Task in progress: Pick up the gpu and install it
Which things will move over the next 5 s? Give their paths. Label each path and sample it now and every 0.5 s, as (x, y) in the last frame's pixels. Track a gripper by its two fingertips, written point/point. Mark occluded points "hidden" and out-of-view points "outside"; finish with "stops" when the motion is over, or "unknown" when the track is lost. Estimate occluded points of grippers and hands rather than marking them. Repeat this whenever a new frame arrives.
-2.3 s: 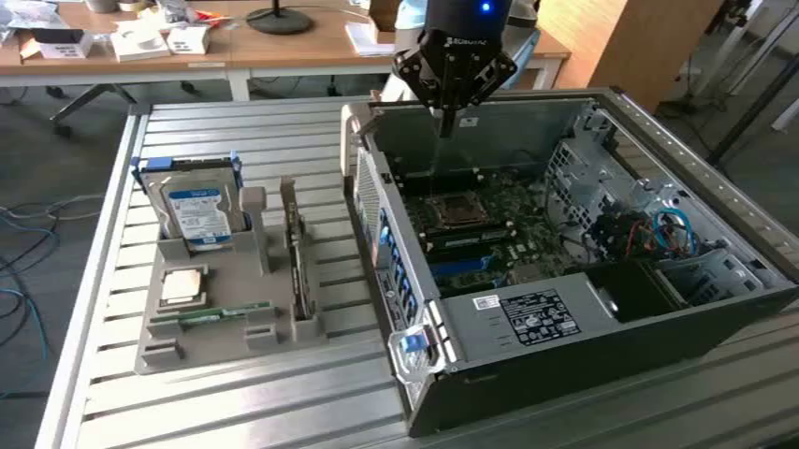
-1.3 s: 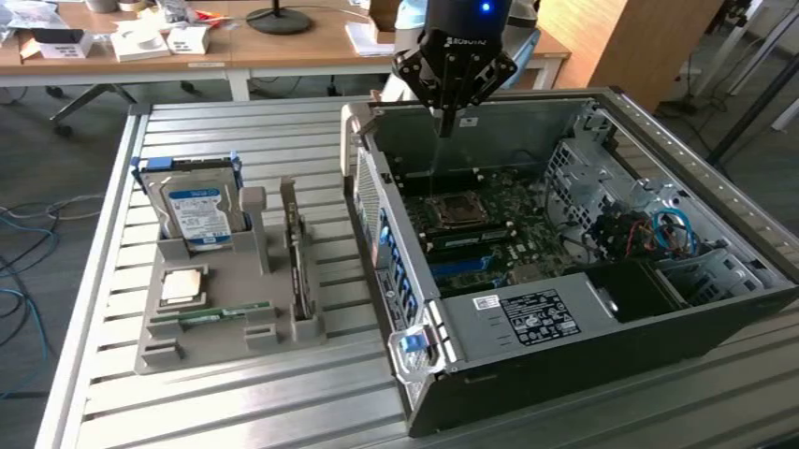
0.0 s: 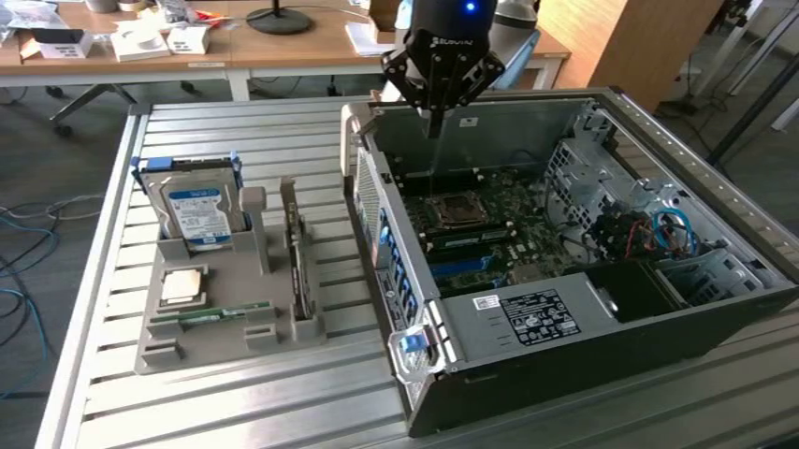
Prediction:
gripper: (429, 133)/(429, 133) (422, 133)/(422, 133) (416, 134)/(415, 134) (407, 135)/(406, 135) (396, 136)/(396, 136) (385, 136)/(385, 136) (373, 137)/(373, 137) (361, 138)/(361, 138) (350, 139)/(349, 139) (337, 140)/(336, 140) (323, 141)/(322, 141)

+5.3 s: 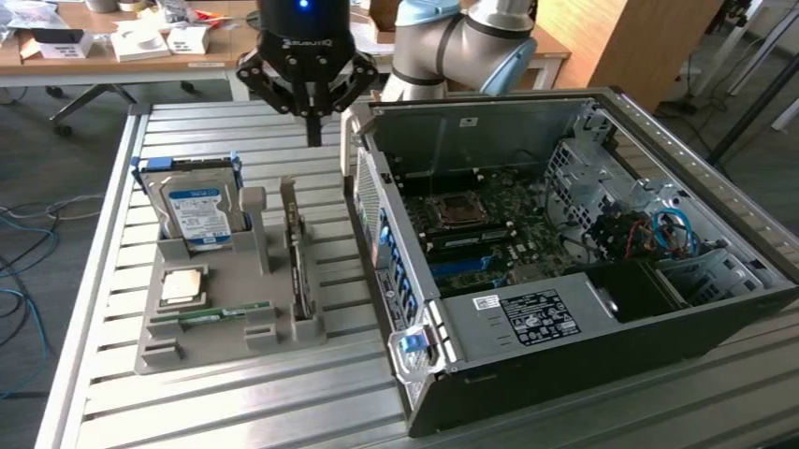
gripper: (314, 142)/(314, 142) (303, 143)/(302, 143) (292, 144)/(291, 144) (280, 145)/(280, 145) stops

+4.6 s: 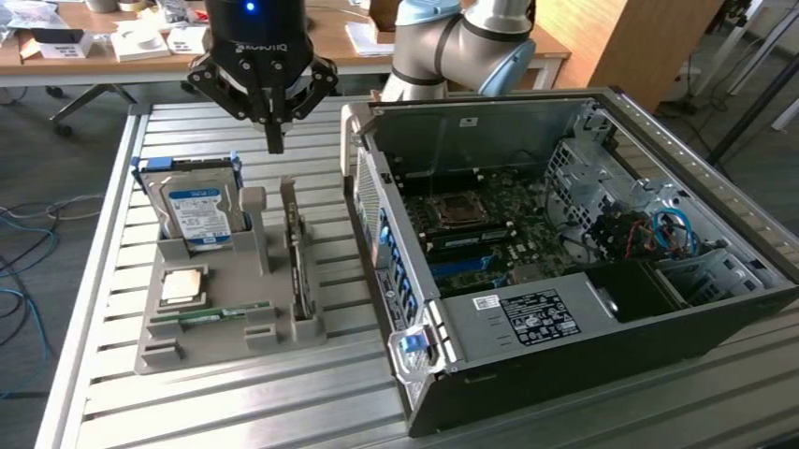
gripper: (276, 149)/(275, 149) (276, 149)/(275, 149) (276, 152)/(276, 152) (277, 157)/(276, 157) (276, 161)/(276, 161) (276, 164)/(275, 164) stops

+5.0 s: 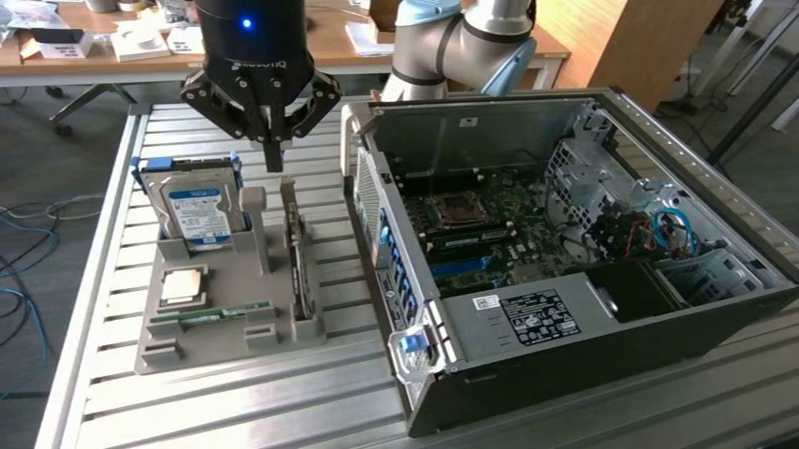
gripper: (275, 167)/(275, 167) (277, 167)/(273, 167) (289, 167)/(261, 167) (297, 165)/(252, 166) (297, 165)/(252, 166) (297, 166)/(252, 167) (298, 169)/(252, 170) (298, 172)/(253, 173) (298, 175)/(254, 176) stops

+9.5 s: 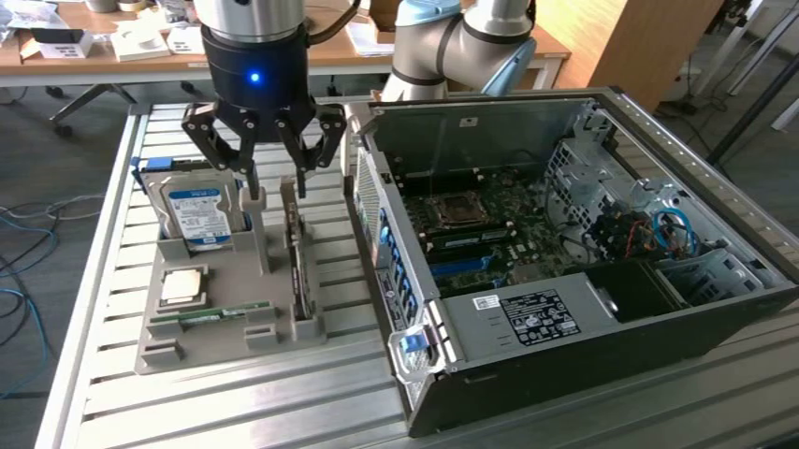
gripper: (300, 193)/(257, 195) (300, 194)/(257, 195) (300, 196)/(257, 197) (300, 199)/(258, 200) (300, 202)/(259, 203) (301, 205)/(259, 206) (301, 207)/(259, 208) stops

